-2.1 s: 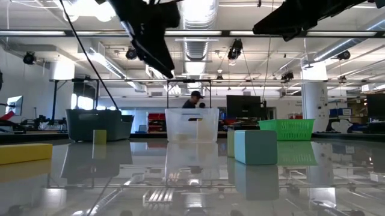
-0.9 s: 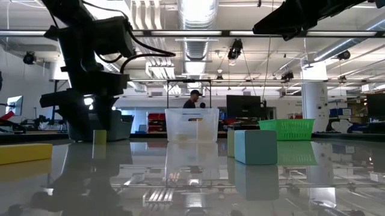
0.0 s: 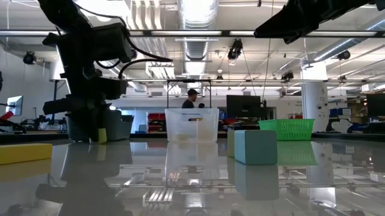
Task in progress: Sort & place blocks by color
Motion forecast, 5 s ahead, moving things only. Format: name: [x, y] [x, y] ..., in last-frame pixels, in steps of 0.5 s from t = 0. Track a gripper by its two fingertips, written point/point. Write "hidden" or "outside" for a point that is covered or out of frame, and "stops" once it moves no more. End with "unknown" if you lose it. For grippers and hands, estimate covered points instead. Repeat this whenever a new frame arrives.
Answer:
small olive green block: [99, 136] [123, 89] [115, 107] hidden hidden hidden hidden hidden hidden hidden hidden
robot's left gripper: [101, 137]/[98, 139] [125, 92]/[125, 93] [118, 105]/[119, 106] [115, 108]/[119, 112] [141, 81]/[146, 80] [164, 41]/[167, 34] [170, 39]/[173, 32] [169, 44]/[171, 37] [169, 43]/[171, 36] [167, 38]/[169, 31] [161, 20]/[163, 11]
robot's right gripper: [256, 32]/[255, 34] [256, 32]/[255, 34] [256, 32]/[255, 34] [257, 33]/[256, 35] [268, 19]/[265, 23] [287, 38]/[283, 41] [270, 58]/[257, 60] [273, 103]/[249, 101] [253, 121]/[229, 120] [257, 128]/[234, 127] [277, 125]/[251, 126]

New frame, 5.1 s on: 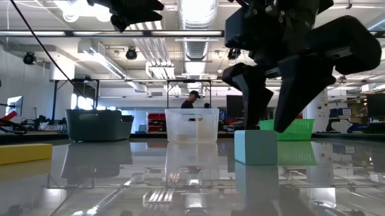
olive green cube: hidden hidden [251, 124] [214, 69] [201, 51] [203, 52] [204, 54] [203, 55] [203, 56] [147, 79] [108, 103]
robot's left gripper: [161, 17]/[162, 9] [161, 15]/[162, 7] [164, 20]/[165, 12] [178, 39]/[180, 25] [187, 56]/[194, 39] [189, 68]/[201, 47] [190, 61]/[200, 38] [199, 65]/[210, 42] [202, 61]/[207, 52] [159, 77]/[164, 73] [104, 105]/[109, 106]
robot's right gripper: [278, 129]/[252, 128] [267, 156]/[246, 152] [261, 133]/[251, 130] [206, 66]/[208, 62] [198, 58]/[200, 54] [200, 61]/[203, 57] [201, 61]/[204, 57] [201, 61]/[204, 57] [201, 62]/[205, 56] [204, 37]/[214, 33] [206, 29]/[215, 29]

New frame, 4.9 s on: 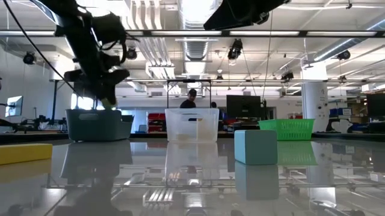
robot's left gripper: [107, 101]/[113, 101] [100, 115]/[109, 118] [123, 90]/[131, 87] [110, 80]/[121, 68] [31, 113]/[44, 109] [14, 137]/[30, 138] [13, 154]/[21, 157] [38, 122]/[38, 122] [41, 97]/[41, 96] [35, 140]/[36, 136] [27, 157]/[27, 159]
robot's right gripper: [206, 28]/[215, 28] [206, 30]/[215, 30] [209, 38]/[216, 35] [209, 43]/[216, 38] [209, 47]/[216, 42] [209, 47]/[216, 42] [210, 48]/[217, 43] [214, 49]/[220, 46] [220, 40]/[225, 40] [225, 31]/[229, 35] [224, 30]/[229, 35]

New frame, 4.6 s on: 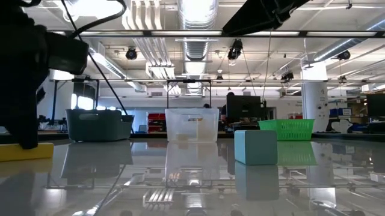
long yellow block: [22, 152] [20, 151] [18, 150] [17, 149] [17, 148] [52, 106] [138, 1] hidden hidden hidden hidden
robot's left gripper: [30, 147]/[30, 146] [26, 158]/[26, 160] [26, 157]/[26, 159] [20, 144]/[17, 144] [10, 165]/[7, 170] [80, 102]/[79, 99] outside outside outside outside outside
robot's right gripper: [225, 31]/[230, 35] [224, 30]/[229, 35] [224, 30]/[229, 35] [224, 30]/[229, 35] [225, 31]/[230, 36] [223, 29]/[227, 34] outside outside outside outside outside

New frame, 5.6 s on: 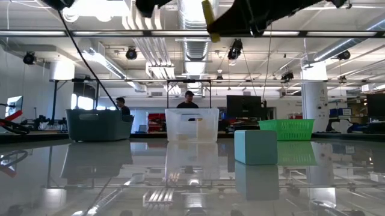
long yellow block: [211, 21] [204, 63] [199, 100] [197, 116] [195, 131] [194, 137] stops
light blue cube: [256, 147] [256, 147] [256, 147] [256, 147] [256, 147] [256, 147] [256, 147] [254, 143] [252, 136] [257, 99] [272, 105]
robot's right gripper: [209, 27]/[211, 28] [205, 63]/[208, 64] [202, 106]/[206, 106] [196, 123]/[201, 123] [198, 103]/[204, 103] [214, 71]/[217, 75] [263, 89]/[249, 98] [257, 138]/[243, 140] [245, 146]/[240, 146] [251, 96]/[251, 94] [275, 112]/[280, 111]

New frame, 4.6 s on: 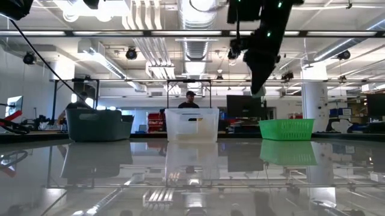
light blue cube: [258, 91] [275, 108] hidden hidden hidden hidden hidden hidden hidden hidden hidden
robot's left gripper: outside outside outside outside [124, 35]/[120, 28] [105, 27]/[104, 26] [98, 30]/[98, 30] [99, 34]/[99, 34] [100, 40]/[100, 40] [102, 46]/[101, 45] [103, 52]/[102, 52]
robot's right gripper: [255, 93]/[256, 91] [277, 114]/[282, 114] [275, 114]/[284, 113] [261, 91]/[267, 91] [255, 49]/[254, 50] [284, 42]/[283, 42] [301, 21]/[301, 21] [302, 35]/[302, 35] [301, 39]/[301, 39] stops

